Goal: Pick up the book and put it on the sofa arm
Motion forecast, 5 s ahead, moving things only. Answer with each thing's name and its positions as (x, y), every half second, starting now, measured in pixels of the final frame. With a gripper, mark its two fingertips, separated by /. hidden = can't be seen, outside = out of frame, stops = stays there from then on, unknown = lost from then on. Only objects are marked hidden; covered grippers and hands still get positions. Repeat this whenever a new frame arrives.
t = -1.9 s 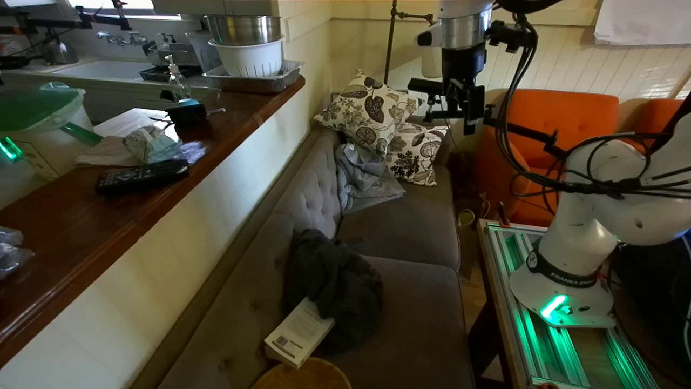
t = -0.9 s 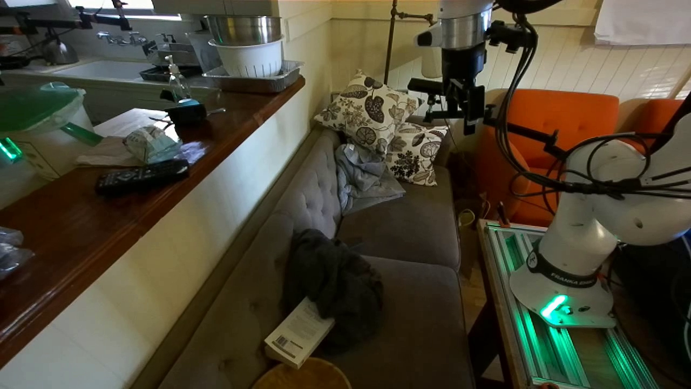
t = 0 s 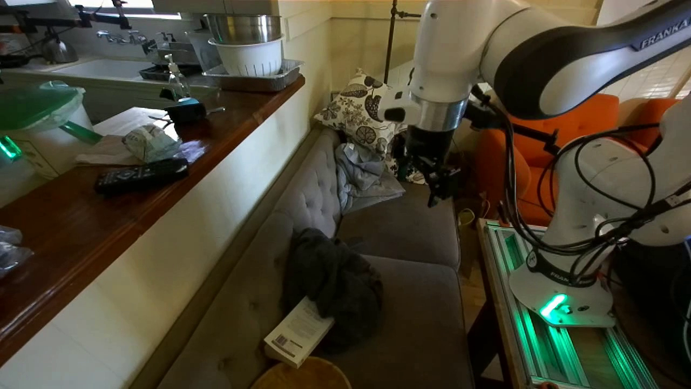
gripper: (402, 178)/(429, 203) (377, 229)/(409, 247) (374, 241)/(404, 258) (356, 283)/(385, 300) (347, 326)/(374, 342) (330, 335)/(348, 357) (317, 336)/(336, 358) (317, 325)/(338, 343) (313, 324)/(333, 342) (307, 327)/(326, 347) (294, 323)/(311, 345)

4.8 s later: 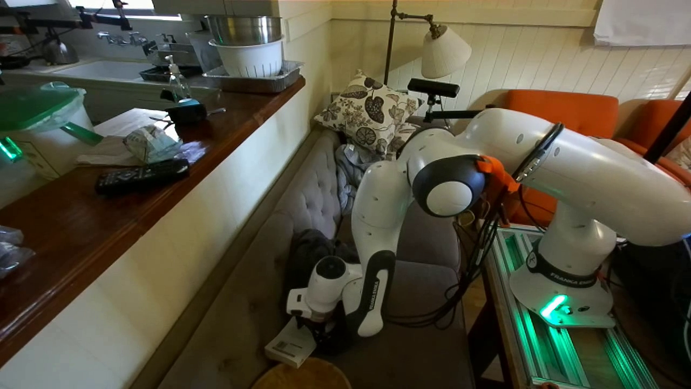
white paperback book: (297, 336) (288, 330) (290, 327) (292, 325) (296, 321) (306, 331) (322, 363) (341, 378) hidden (324, 386) (322, 386)
gripper: (301, 327)/(318, 348) (287, 307)/(301, 329) (303, 308)/(309, 317) (309, 314)/(313, 320) (312, 302)/(317, 308) (322, 307)/(328, 314) (338, 337)/(345, 344) (345, 345)/(352, 352) outside outside outside

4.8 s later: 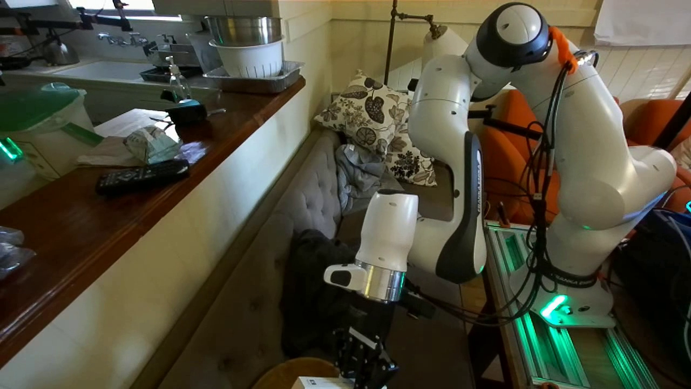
gripper: outside outside outside outside outside outside outside outside outside (242, 354)/outside (285, 269)/(276, 302)

